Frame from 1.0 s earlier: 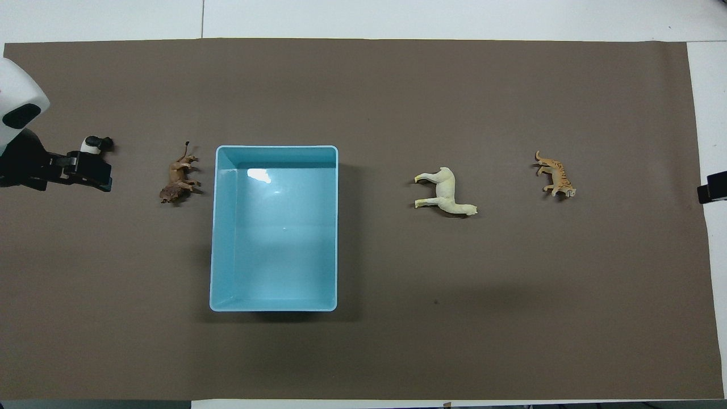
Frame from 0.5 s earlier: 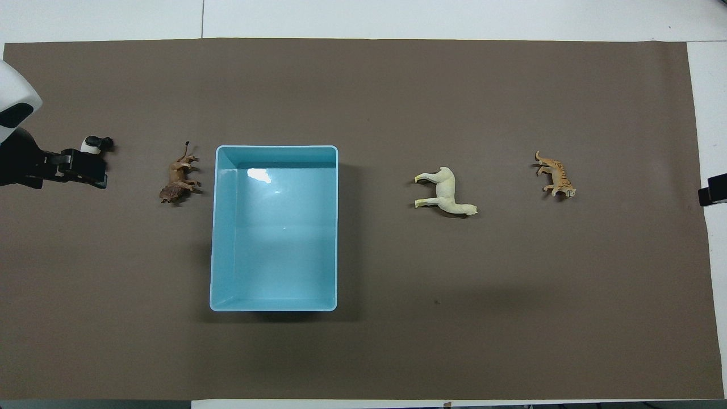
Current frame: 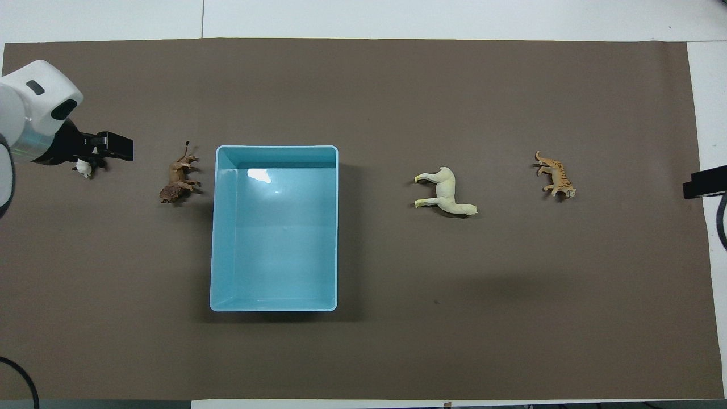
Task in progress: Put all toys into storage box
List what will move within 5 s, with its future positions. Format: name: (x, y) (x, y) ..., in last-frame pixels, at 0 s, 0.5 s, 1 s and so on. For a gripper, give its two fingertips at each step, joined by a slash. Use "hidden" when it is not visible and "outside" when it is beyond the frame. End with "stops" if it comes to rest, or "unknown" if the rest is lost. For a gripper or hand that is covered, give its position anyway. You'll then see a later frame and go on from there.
brown toy lion: (178, 180) (178, 180) (178, 180) (178, 180) (175, 180) (152, 157) (252, 204) (292, 234) (296, 242) hidden hidden
orange toy tiger: (556, 176) (556, 176) (556, 176) (556, 176) (556, 176) (557, 175) (558, 171) (572, 145) (545, 132) hidden hidden
robot's left gripper: (124, 154)/(72, 155) (171, 158)/(129, 162) (186, 164)/(146, 167) (196, 171)/(160, 175) (179, 174)/(166, 176) (159, 149)/(144, 154) (272, 189)/(256, 196) (250, 179)/(205, 193) (120, 159)/(73, 165) (92, 149)/(47, 151) (106, 149)/(64, 148)
robot's right gripper: outside/(691, 191) (657, 179)/(605, 184) (612, 163)/(569, 176) (589, 164)/(552, 180) (573, 167)/(538, 184) (570, 177)/(539, 191) (567, 177)/(546, 186) (591, 150)/(566, 159) (438, 166)/(404, 166) (274, 218)/(244, 218) (290, 214)/(242, 209)

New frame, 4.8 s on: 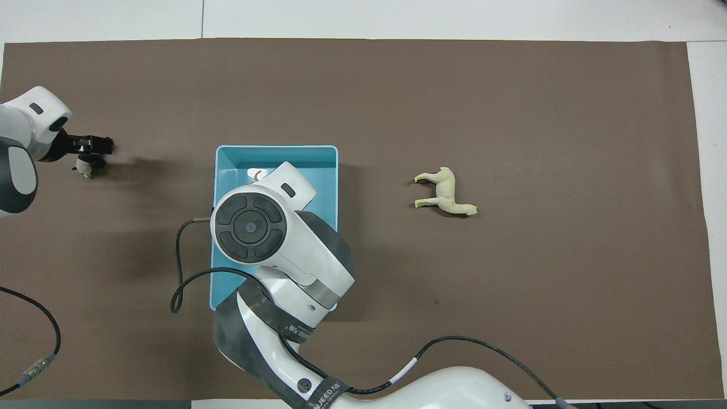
black and white toy panda: (92, 157) (93, 157) (94, 155) (127, 160) (244, 198) (267, 202) (285, 204) (285, 204) hidden hidden (284, 203)
cream toy llama: (445, 193) hidden hidden (445, 193) (446, 193) (451, 190) (439, 192) (341, 212) (262, 224) (264, 235) (264, 243)
robot's left gripper: (104, 148)/(62, 148) (111, 151)/(70, 150) (102, 150)/(82, 150) (128, 149)/(109, 155) (261, 196)/(242, 205) (266, 187)/(225, 209) (202, 184)/(152, 201) (112, 213)/(55, 216) (131, 206)/(76, 206) stops
robot's right gripper: (277, 213)/(245, 213) (330, 187)/(277, 176) (456, 159)/(410, 155) (470, 181)/(429, 181) (467, 184)/(429, 188) (460, 182)/(430, 187) (473, 174)/(450, 177) (331, 210)/(301, 207) (286, 209)/(259, 206) (311, 203)/(260, 192) (513, 125)/(451, 124)

